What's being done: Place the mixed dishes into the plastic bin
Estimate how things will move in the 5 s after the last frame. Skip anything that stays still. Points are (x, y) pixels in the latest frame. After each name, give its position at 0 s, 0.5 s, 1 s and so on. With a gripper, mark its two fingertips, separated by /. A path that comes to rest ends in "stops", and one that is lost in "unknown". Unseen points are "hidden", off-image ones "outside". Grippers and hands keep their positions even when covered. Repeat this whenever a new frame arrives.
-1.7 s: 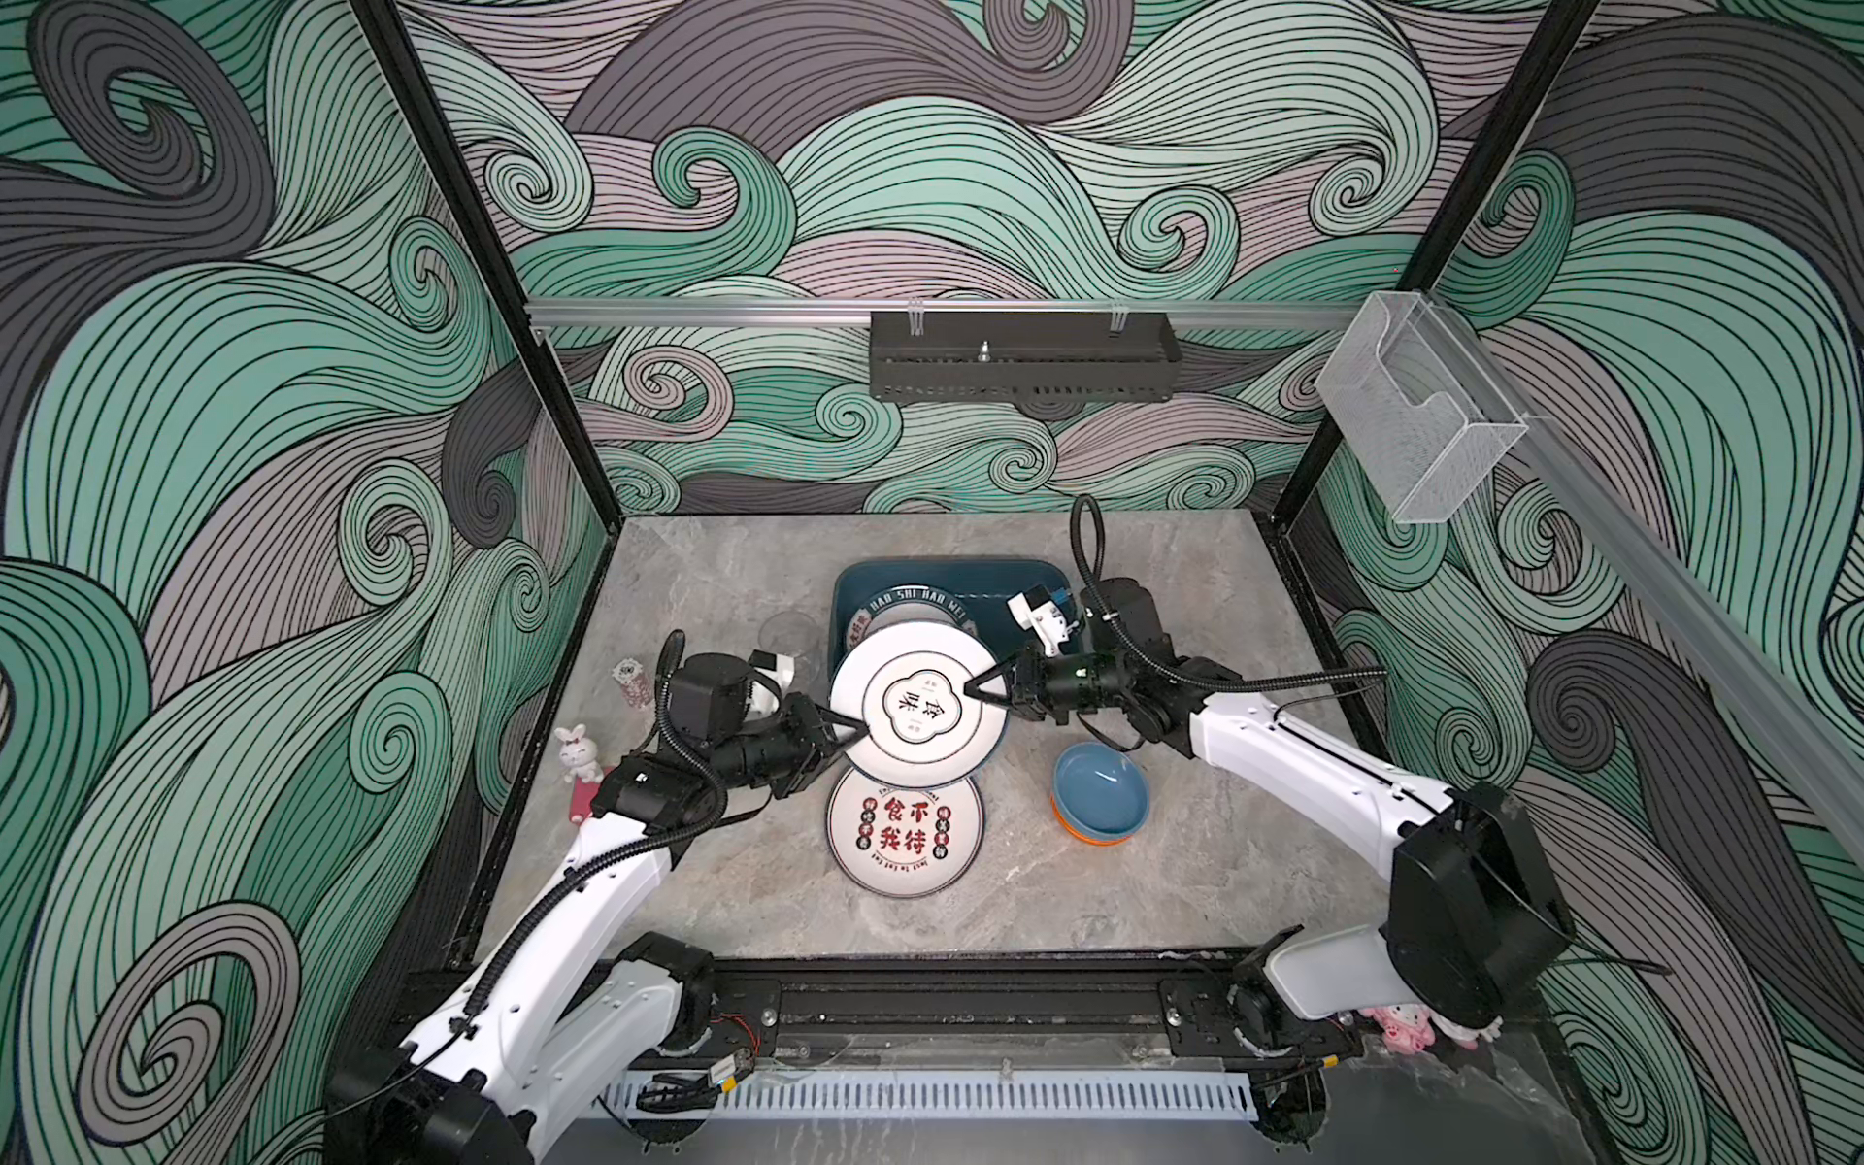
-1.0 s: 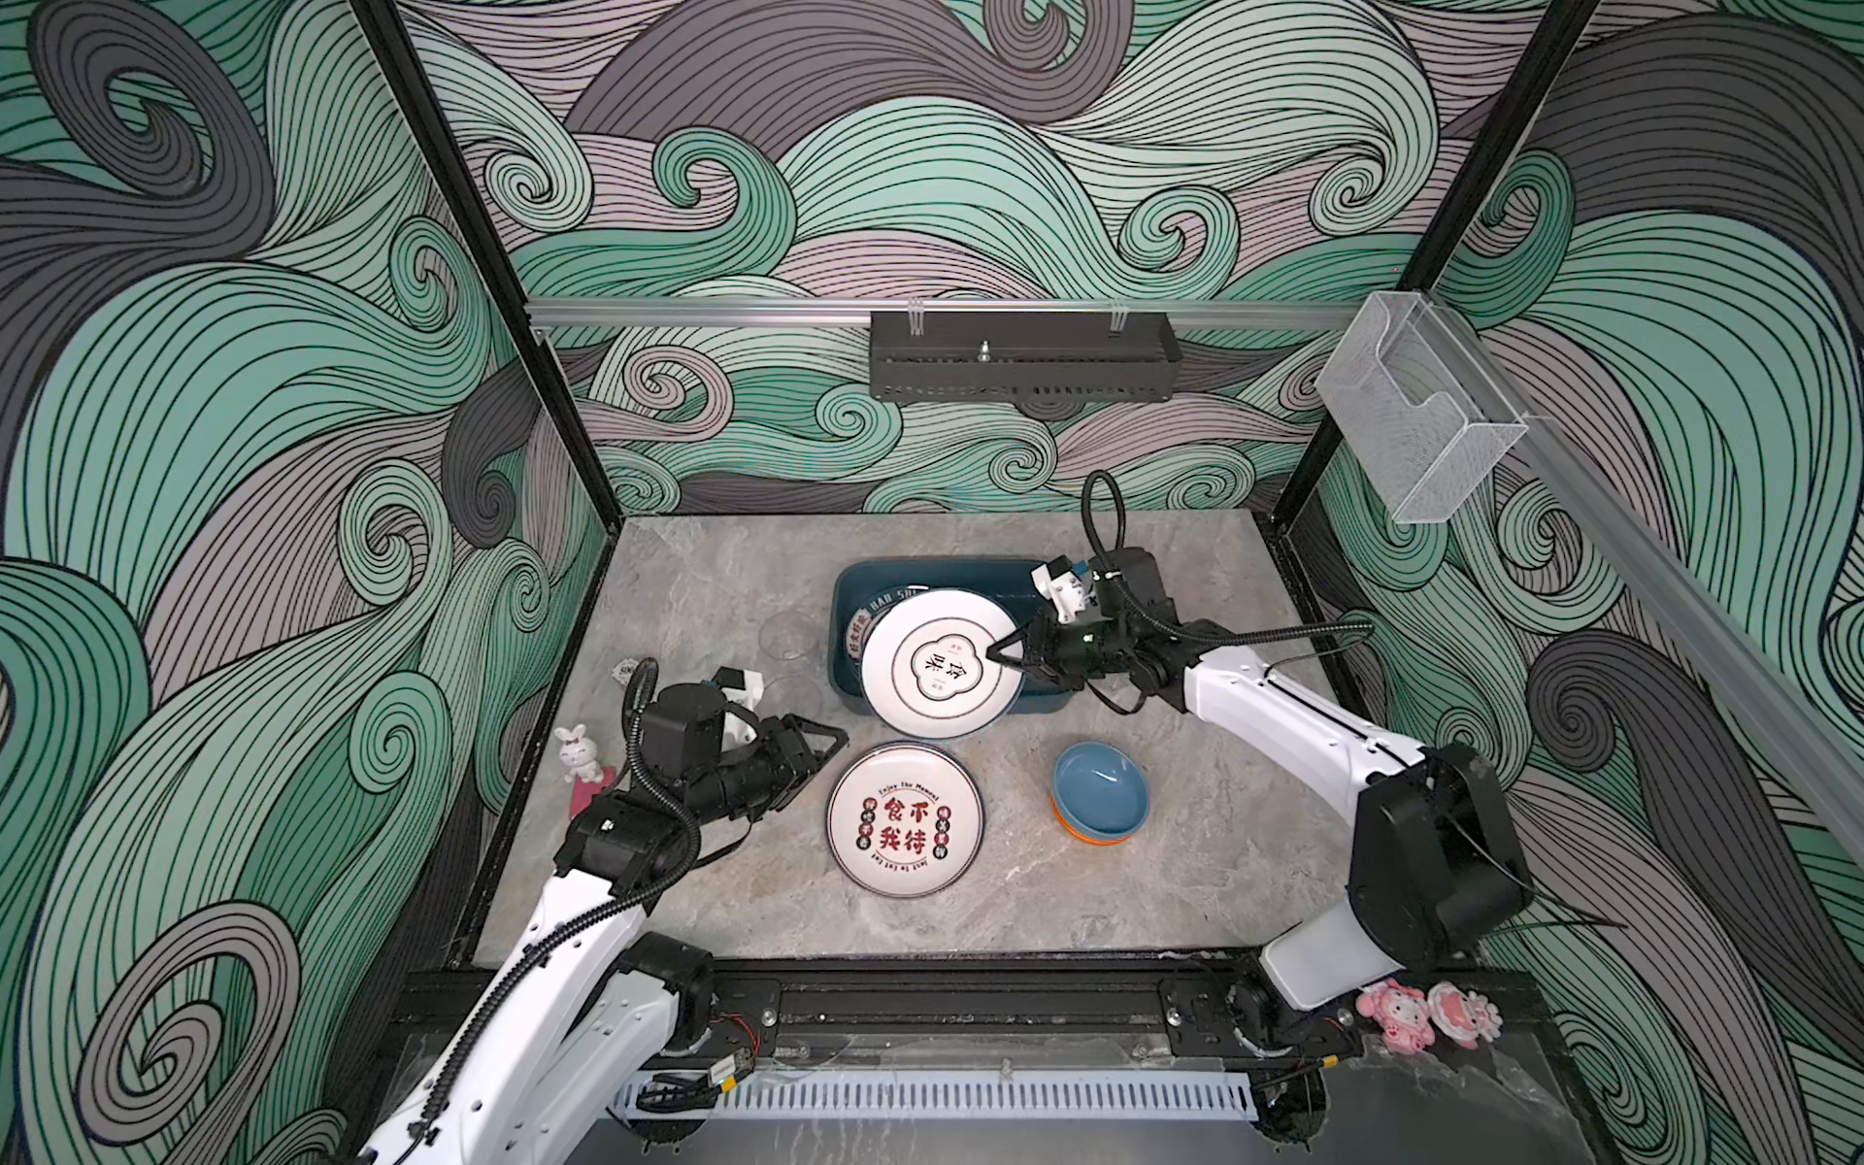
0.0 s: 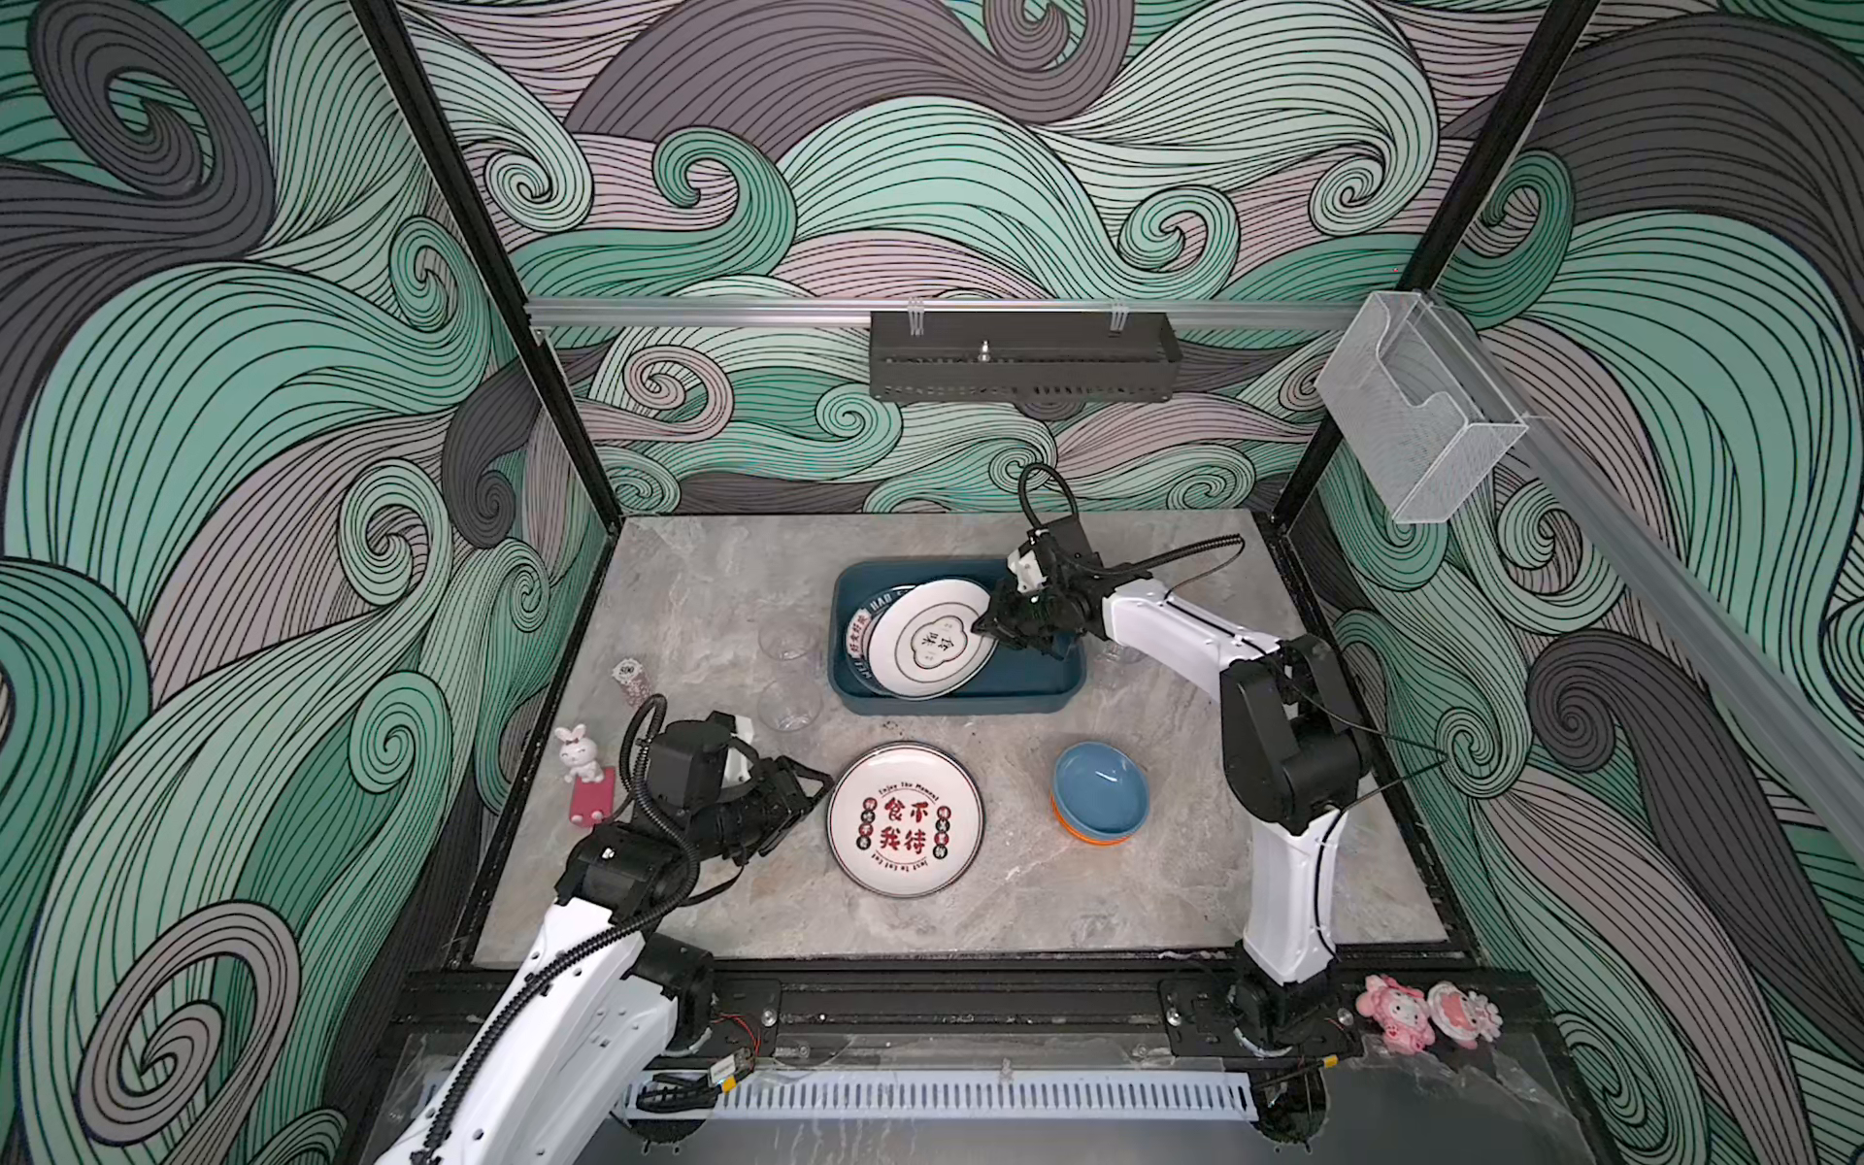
robot's left gripper: (810, 803)/(832, 782) (811, 806)/(832, 785) (812, 806)/(834, 784) (812, 805)/(833, 784) (812, 804)/(833, 783) (812, 808)/(834, 786) (812, 811)/(834, 789) (809, 816)/(832, 795) (808, 830)/(837, 805) (817, 840)/(847, 814) (827, 838)/(847, 821)
robot's right gripper: (973, 628)/(976, 630) (967, 624)/(970, 626) (964, 619)/(967, 621) (958, 621)/(966, 626) (963, 629)/(973, 634) (969, 634)/(980, 638) (972, 634)/(987, 641) (991, 624)/(1009, 630) (1007, 664)/(1031, 671) (996, 727)/(1018, 733) (992, 726)/(1014, 731)

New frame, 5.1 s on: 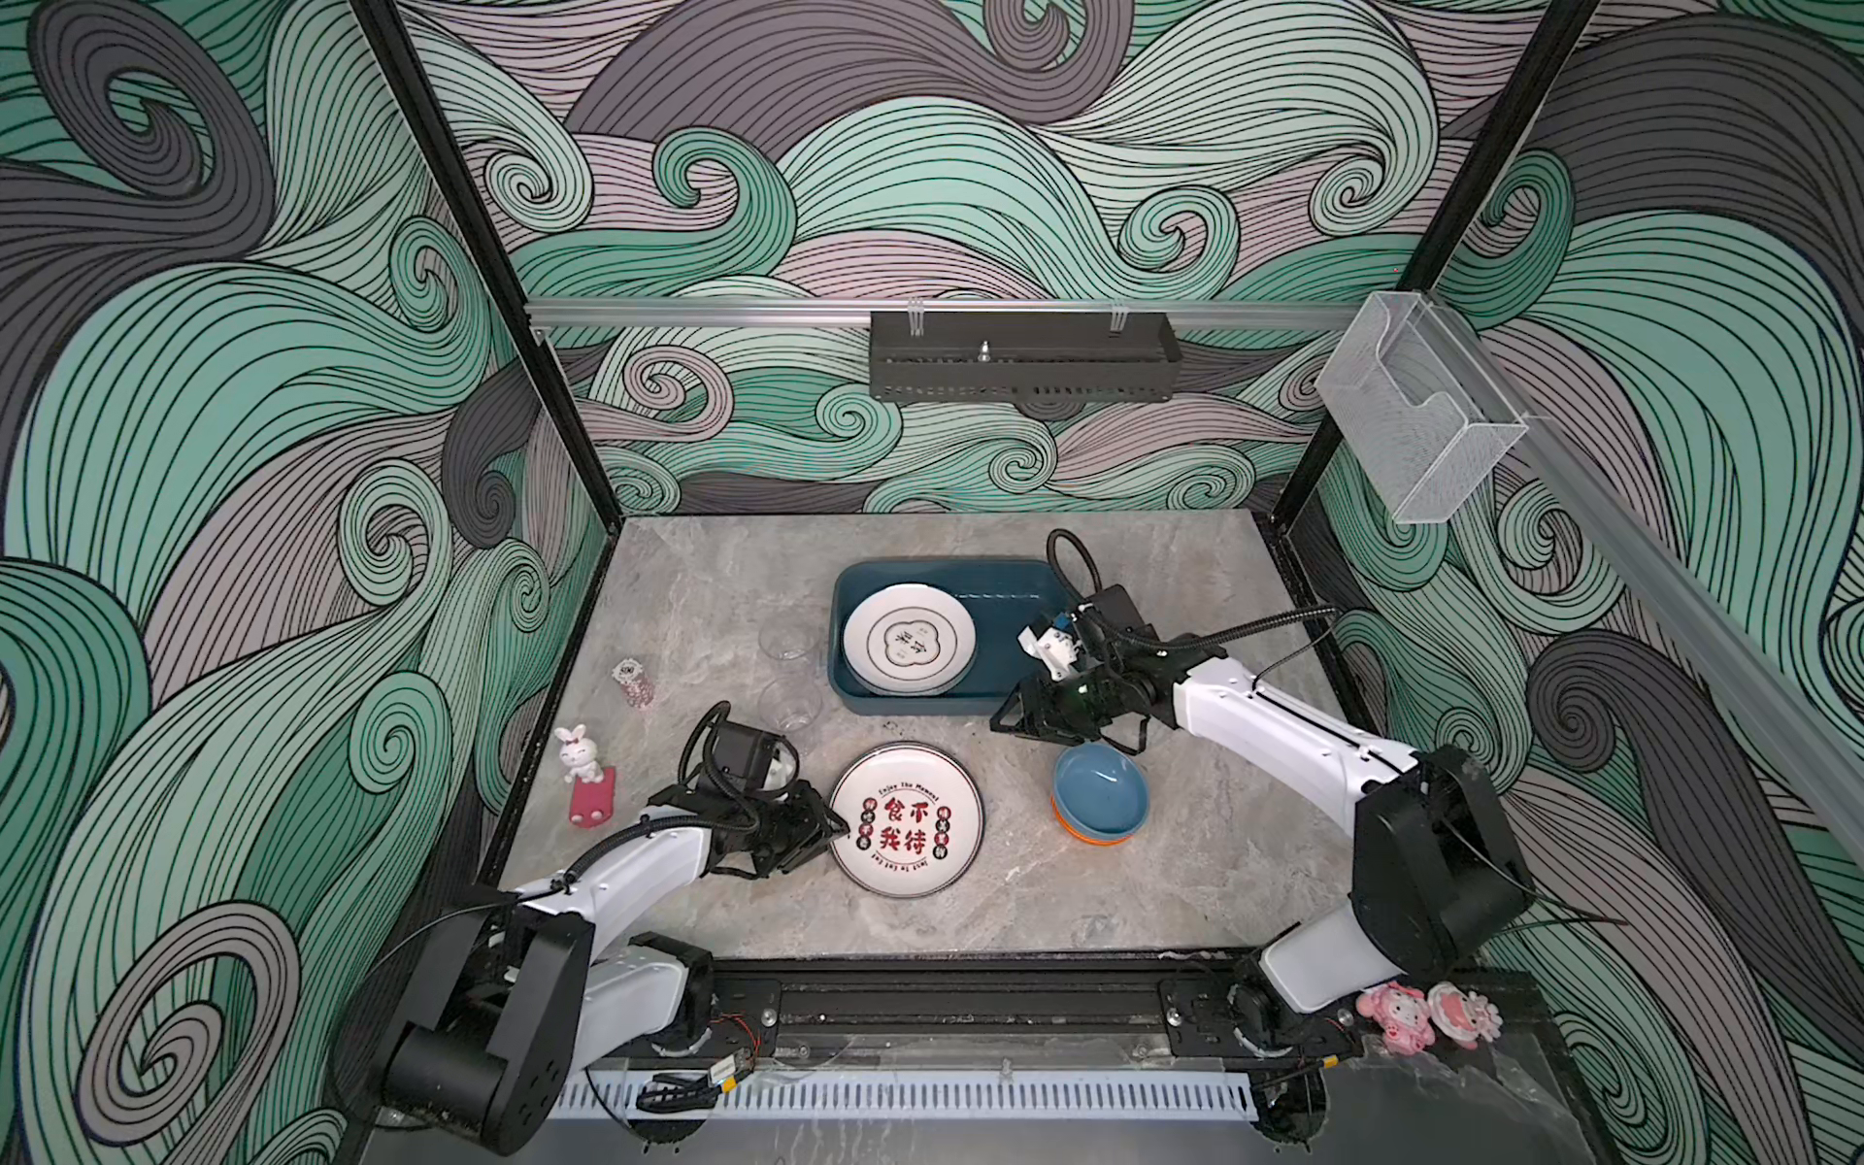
white plate with red characters: (903, 818) (912, 810) (897, 804) (902, 772) (905, 744) (918, 725) (918, 715) (927, 684) (937, 643) (932, 626) (929, 629)
robot's left gripper: (829, 837)/(847, 822) (844, 825)/(848, 823) (835, 819)/(836, 819) (836, 794)/(837, 793) (841, 767)/(842, 767) (853, 751)/(853, 750) (853, 746)/(856, 742) (830, 747)/(848, 730) (812, 765)/(837, 742) stops
robot's right gripper: (992, 726)/(1014, 731) (992, 726)/(1014, 731) (991, 725)/(1012, 730) (988, 719)/(1009, 724) (978, 711)/(997, 718) (969, 705)/(981, 710) (972, 695)/(973, 696) (983, 669)/(985, 670) (990, 628)/(992, 629) stops

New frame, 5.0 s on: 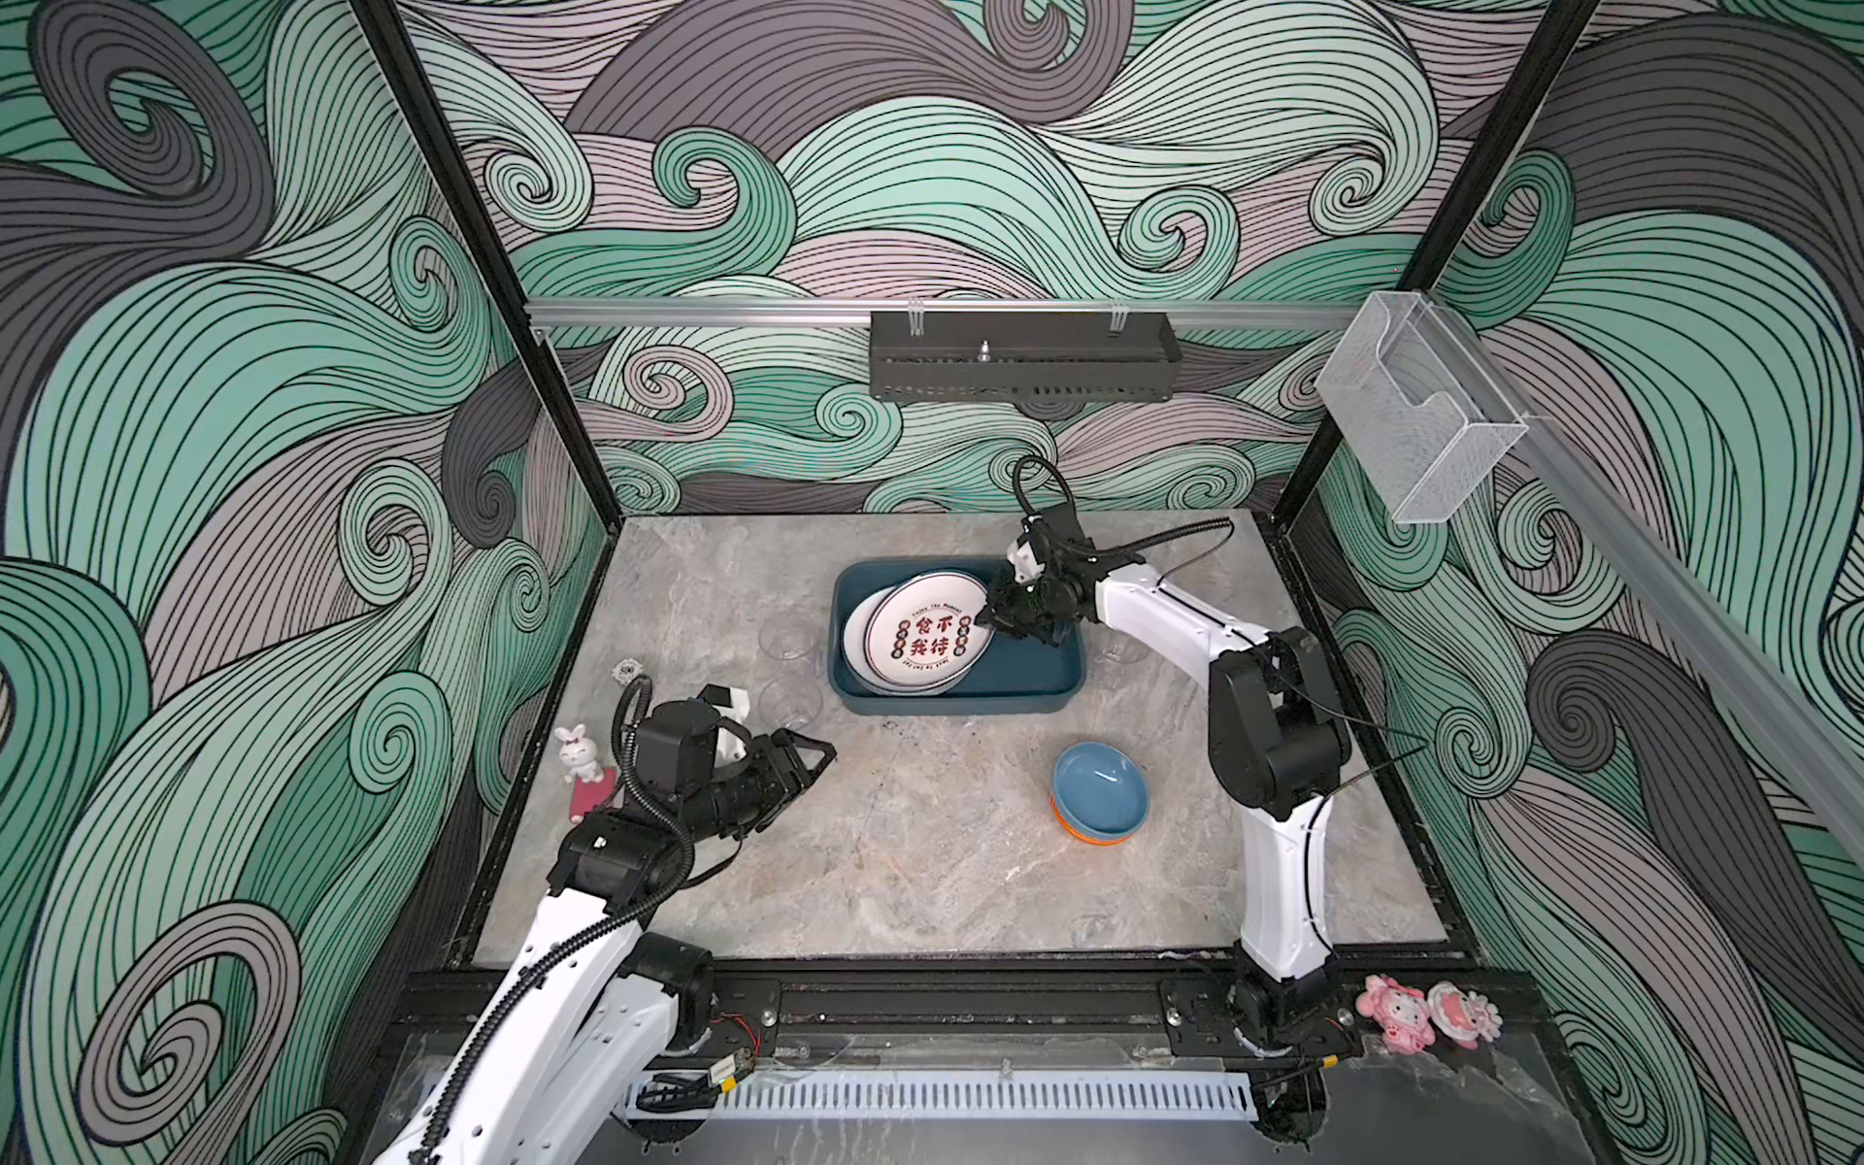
robot's left gripper: (806, 775)/(833, 752) (806, 779)/(833, 754) (806, 779)/(833, 755) (807, 784)/(833, 759) (807, 787)/(833, 762) (807, 789)/(833, 764) (807, 789)/(832, 764) (809, 786)/(836, 762) (826, 768)/(853, 746) (853, 751)/(880, 731) (896, 755)/(927, 741)
robot's right gripper: (978, 620)/(980, 621) (973, 618)/(975, 619) (968, 614)/(970, 615) (966, 616)/(968, 617) (964, 617)/(970, 620) (969, 623)/(976, 626) (973, 629)/(984, 634) (988, 612)/(1002, 618) (1024, 646)/(1045, 651) (1079, 690)/(1105, 695) (1132, 748)/(1166, 756)

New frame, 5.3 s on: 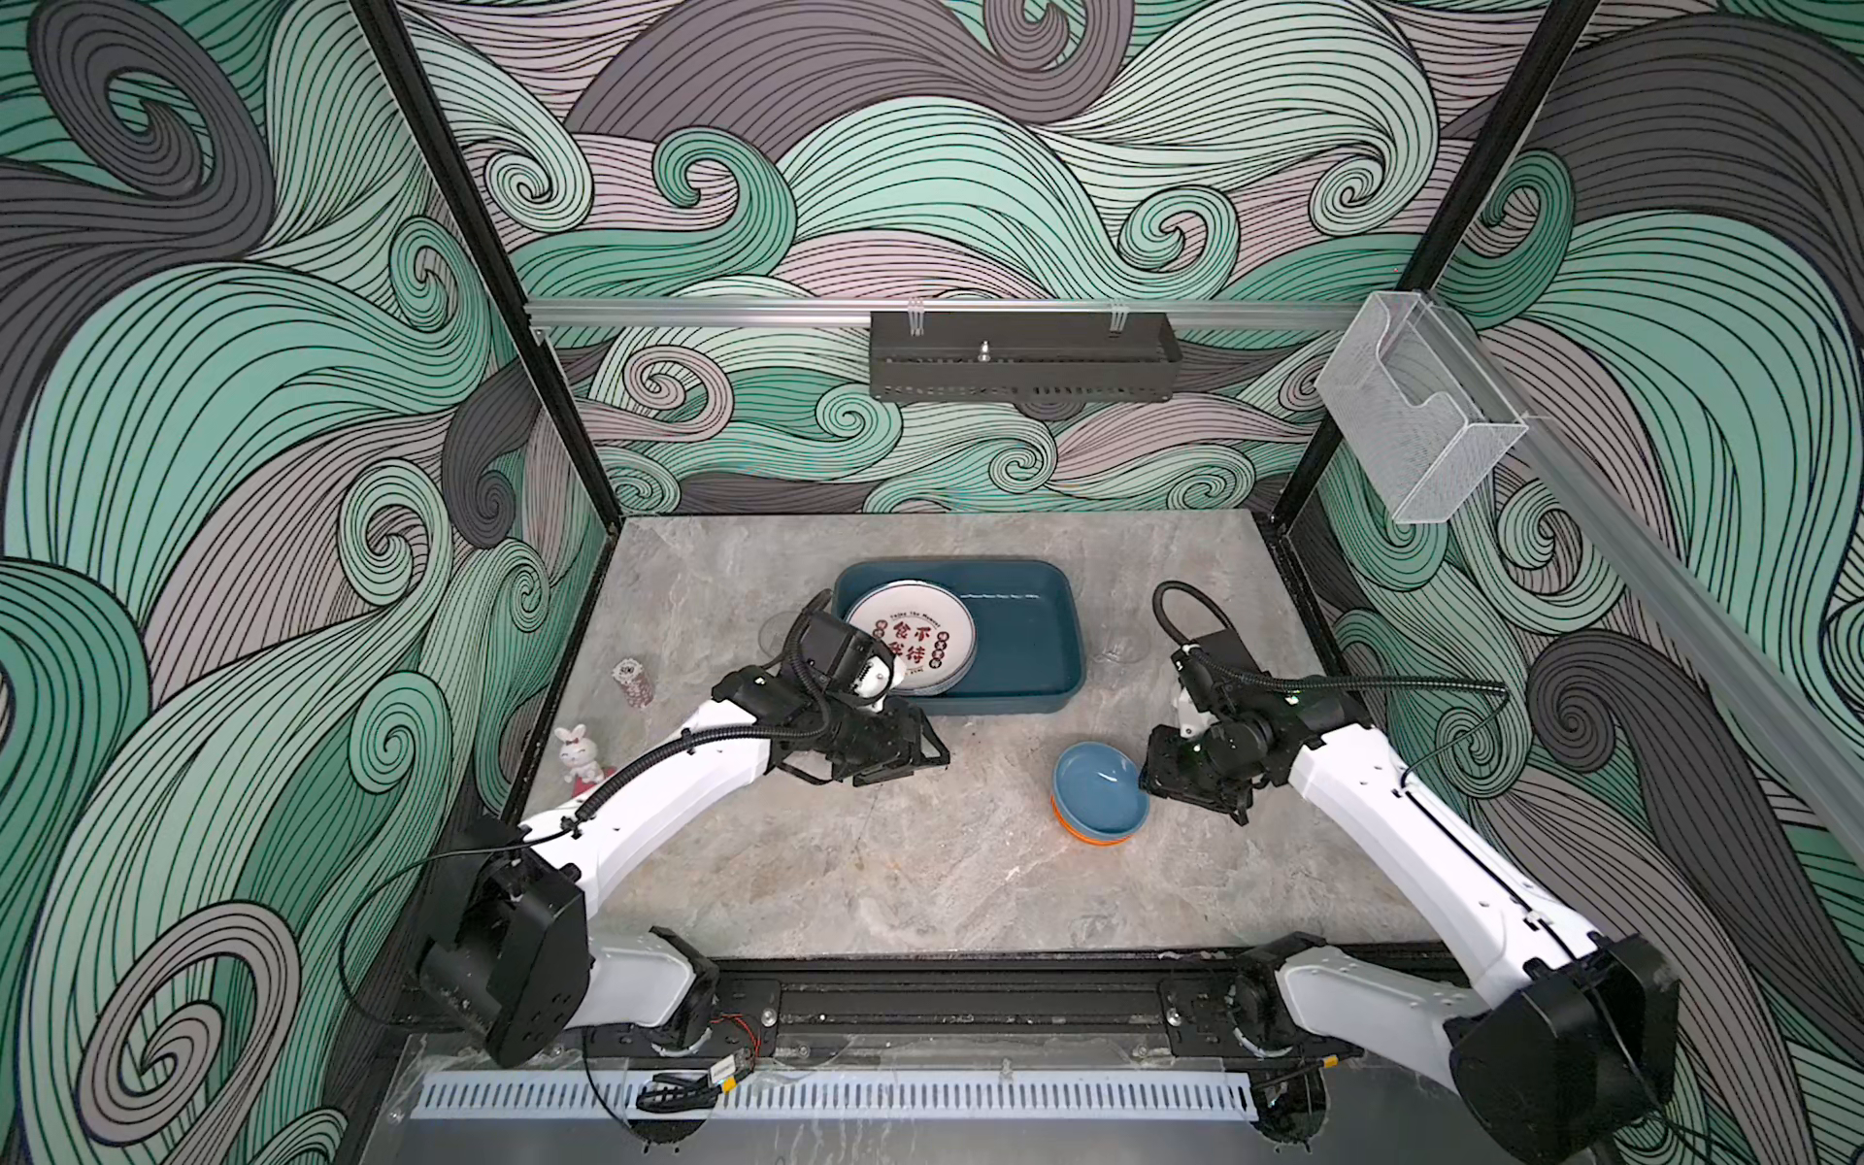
blue bowl: (1098, 789) (1098, 789) (1098, 792) (1098, 794) (1100, 764) (1078, 694) (1045, 645) (1019, 609) stops
robot's left gripper: (915, 767)/(947, 757) (923, 778)/(956, 770) (925, 782)/(957, 773) (925, 783)/(956, 774) (922, 781)/(955, 772) (896, 759)/(935, 751) (877, 758)/(915, 747) (867, 769)/(906, 758) (862, 775)/(901, 763) stops
robot's right gripper: (1141, 784)/(1176, 792) (1134, 804)/(1159, 812) (1137, 808)/(1148, 811) (1143, 806)/(1145, 807) (1149, 778)/(1151, 779) (1125, 703)/(1127, 704) (1084, 642)/(1086, 642) (1060, 616)/(1061, 616) stops

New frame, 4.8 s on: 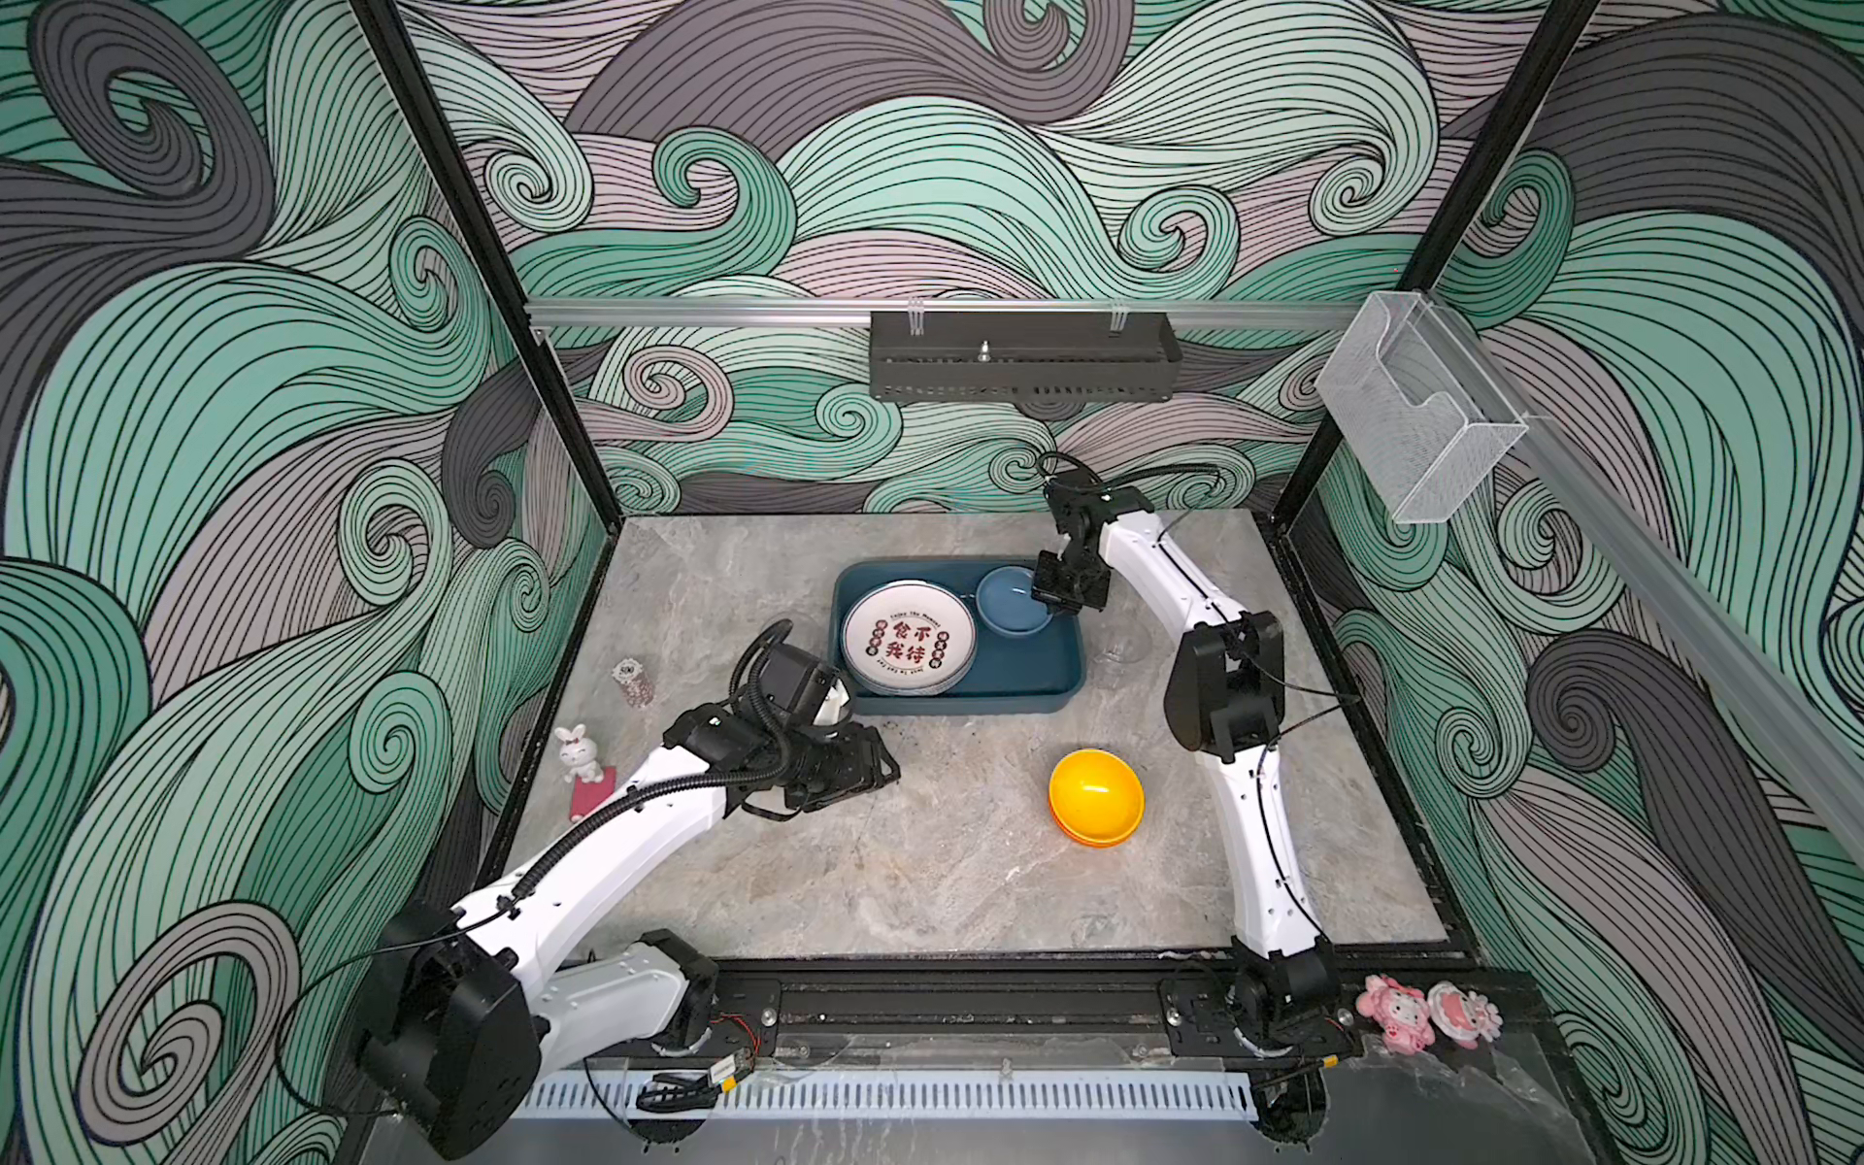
robot's left gripper: (859, 784)/(898, 770) (859, 784)/(898, 770) (861, 781)/(899, 767) (866, 773)/(906, 759) (894, 765)/(932, 754) (918, 757)/(956, 749) (939, 775)/(977, 769) stops
robot's right gripper: (1053, 610)/(1055, 610) (1050, 610)/(1056, 612) (1057, 593)/(1067, 596) (1065, 601)/(1081, 605) (1087, 668)/(1108, 673) (1111, 735)/(1136, 740) (1121, 776)/(1147, 782) (1133, 797)/(1151, 801) (1135, 801)/(1142, 802) stops

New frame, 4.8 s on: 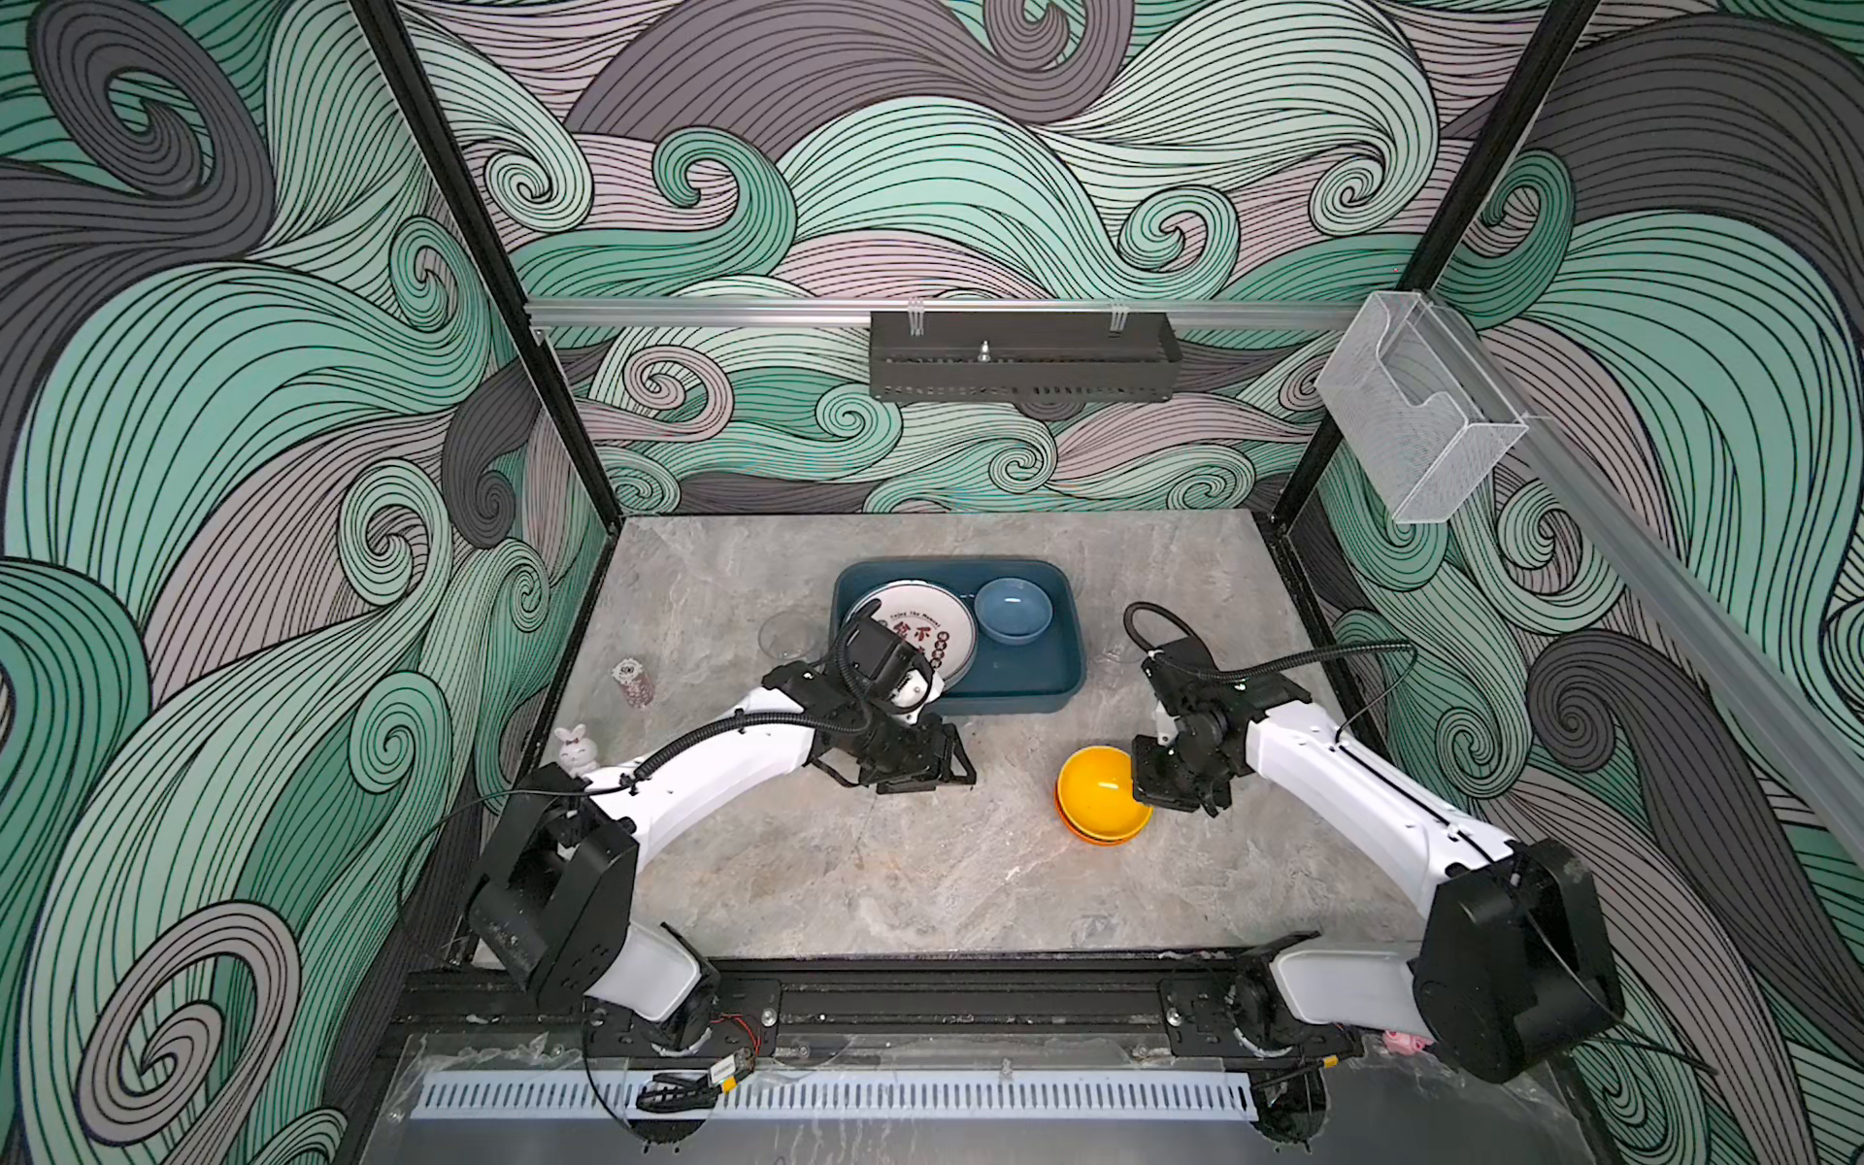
yellow bowl: (1104, 792) (1094, 757) (1081, 718) (1054, 670) (1042, 643) (1029, 616) (1016, 588) stops
robot's left gripper: (938, 782)/(973, 777) (935, 777)/(970, 772) (921, 761)/(958, 755) (892, 747)/(929, 739) (879, 751)/(915, 742) (872, 757)/(909, 746) (867, 765)/(905, 753) stops
robot's right gripper: (1148, 800)/(1149, 800) (1144, 775)/(1146, 775) (1123, 728)/(1125, 729) (1094, 676)/(1096, 676) (1074, 622)/(1075, 622) (1057, 594)/(1058, 595) stops

